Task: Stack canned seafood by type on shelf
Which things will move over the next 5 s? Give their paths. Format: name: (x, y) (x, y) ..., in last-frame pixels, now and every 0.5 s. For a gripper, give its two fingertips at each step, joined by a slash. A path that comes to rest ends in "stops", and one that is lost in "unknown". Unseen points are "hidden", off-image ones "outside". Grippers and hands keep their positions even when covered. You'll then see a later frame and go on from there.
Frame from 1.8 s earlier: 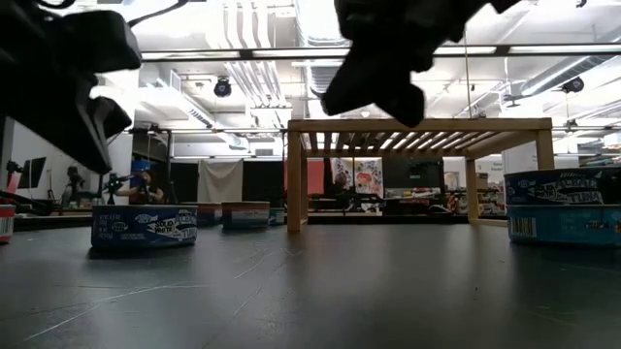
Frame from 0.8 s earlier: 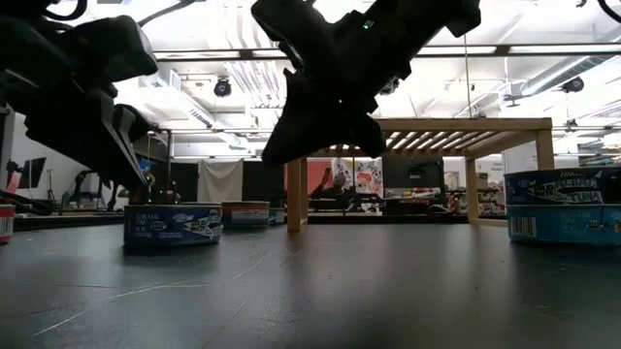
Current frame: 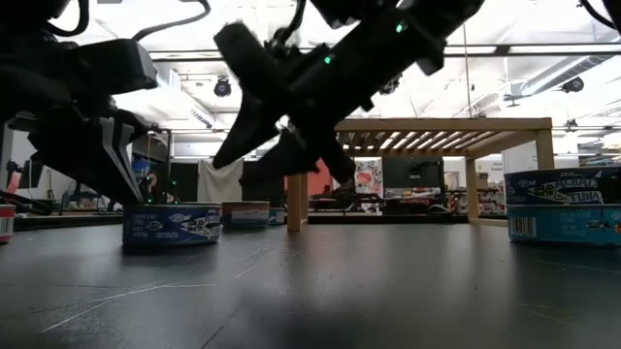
dark blue tuna can: (172, 226) (170, 226) (165, 224) (162, 221) (156, 215) (152, 206) (134, 197) stops
left gripper: (137, 207)/(144, 203) (135, 207)/(141, 203) (130, 207)/(136, 203) (127, 207)/(132, 203) (121, 208)/(127, 204) (119, 215)/(125, 211) (121, 222)/(128, 218) (115, 233)/(123, 227) (139, 222)/(147, 217) stops
right gripper: (214, 167)/(240, 182) (203, 179)/(243, 204) (195, 183)/(242, 213) (189, 179)/(237, 213) (182, 174)/(232, 209) (165, 180)/(217, 215) (150, 184)/(197, 212) (139, 169)/(179, 190) (132, 166)/(175, 183) (133, 178)/(169, 187) (136, 192)/(162, 194)

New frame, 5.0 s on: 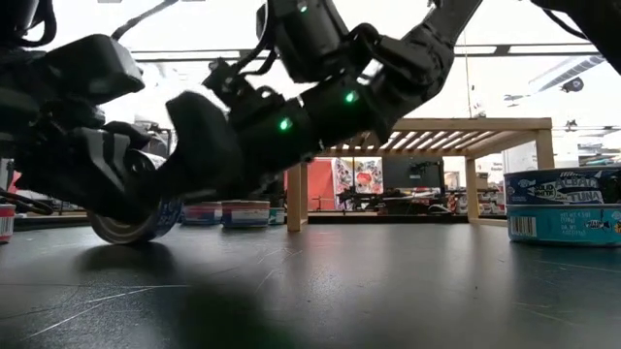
dark blue tuna can: (134, 197) (160, 192) (200, 171) (267, 92) (288, 63) (290, 50) (280, 30) (273, 15) (272, 14) (263, 9) (246, 2)
left gripper: (140, 223)/(147, 217) (140, 193)/(148, 187) (142, 145)/(149, 139) outside (199, 0)/(207, 0) (205, 0)/(213, 7) (232, 0)/(232, 18) (258, 0)/(250, 26) (269, 0)/(261, 21) (263, 0)/(255, 19) (262, 0)/(258, 16)
right gripper: (136, 192)/(162, 194) (171, 190)/(192, 190) (218, 171)/(233, 170) (286, 92)/(296, 105) (306, 66)/(315, 85) (307, 55)/(317, 75) (299, 34)/(310, 54) (293, 16)/(304, 37) (299, 12)/(308, 35) (318, 0)/(319, 25) outside

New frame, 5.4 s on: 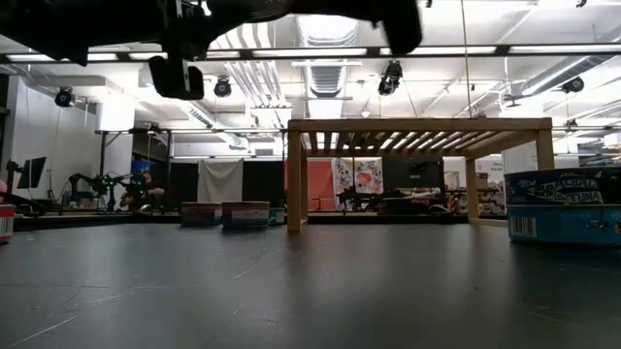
dark blue tuna can: (252, 1) (289, 1) (326, 2) (363, 2) (403, 51) (411, 71) (419, 91) (421, 100) (422, 107) stops
left gripper: (271, 0)/(267, 15) (264, 0)/(264, 13) (257, 0)/(262, 12) (250, 0)/(259, 11) (251, 0)/(260, 44) (251, 0)/(260, 44) (251, 0)/(261, 44) (251, 0)/(261, 44) (251, 0)/(261, 44) (251, 0)/(261, 44) (253, 1)/(263, 49)
right gripper: (283, 0)/(286, 7) (312, 0)/(313, 5) (341, 0)/(340, 2) (370, 0)/(367, 0) (408, 44)/(405, 35) (416, 67)/(412, 53) (423, 90)/(419, 72) (423, 102)/(422, 83) (421, 110)/(425, 93) (415, 95)/(423, 85) (411, 63)/(421, 66)

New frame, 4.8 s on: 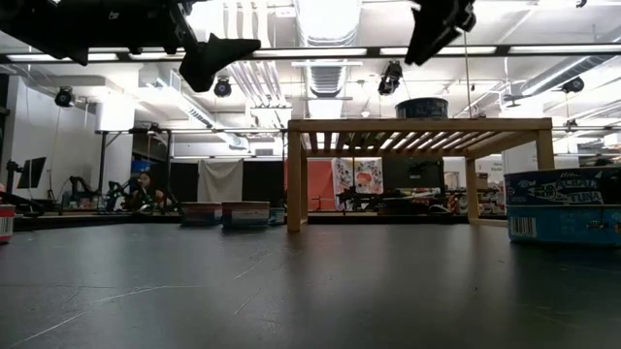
dark blue tuna can: (422, 111) (422, 111) (422, 111) (422, 111) (427, 113) (438, 112) stops
left gripper: (251, 0)/(261, 44) (255, 3)/(266, 57) (261, 0)/(271, 43) (261, 0)/(271, 43) (260, 0)/(271, 46) (260, 0)/(271, 47) (260, 5)/(270, 55) (258, 31)/(264, 82) (239, 66)/(244, 112) (176, 110)/(190, 138) (174, 137)/(190, 138)
right gripper: (407, 64)/(418, 65) (417, 62)/(424, 67) (413, 86)/(419, 90) (408, 107)/(414, 109) (416, 108)/(422, 109) (424, 105)/(430, 106) (417, 91)/(423, 94) (402, 68)/(407, 72) (413, 65)/(418, 70) (414, 44)/(420, 48) (444, 41)/(451, 47)

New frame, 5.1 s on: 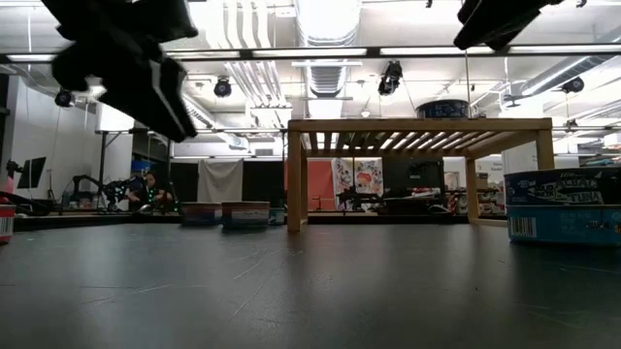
pink and blue seafood can: (245, 215) (245, 215) (245, 215) (243, 215) (232, 216) (223, 217) (227, 218) stops
left gripper: (181, 141)/(197, 135) (215, 157)/(220, 146) (230, 183)/(234, 180) (239, 202)/(243, 200) (224, 202)/(229, 201) (212, 200)/(218, 199) (216, 190)/(223, 187) (232, 129)/(238, 124) (227, 94)/(232, 87) (213, 112)/(219, 105) (203, 142)/(209, 134)
right gripper: (454, 44)/(462, 49) (436, 35)/(443, 43) (432, 30)/(439, 36) (433, 32)/(440, 39) (434, 34)/(440, 40) (434, 34)/(441, 41) (429, 35)/(436, 42) (405, 49)/(412, 56) (352, 82)/(359, 92) (306, 120)/(313, 130) (272, 155)/(279, 162)

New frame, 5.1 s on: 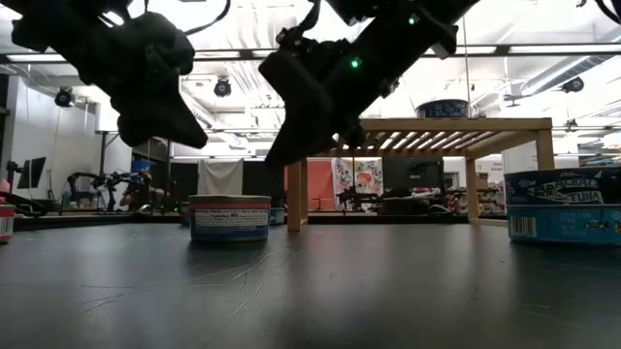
left gripper: (201, 148)/(208, 140) (217, 153)/(209, 169) (224, 159)/(213, 177) (225, 160)/(214, 178) (225, 160)/(214, 177) (224, 162)/(213, 178) (225, 161)/(211, 181) (220, 172)/(202, 193) (220, 172)/(202, 197) (221, 170)/(202, 197) (226, 161)/(205, 196)
right gripper: (265, 162)/(272, 169) (251, 158)/(259, 163) (263, 166)/(271, 171) (254, 163)/(262, 168) (246, 163)/(254, 168) (239, 192)/(246, 195) (243, 193)/(250, 196) (243, 193)/(251, 196) (247, 193)/(255, 196) (251, 192)/(258, 196) (253, 192)/(261, 196)

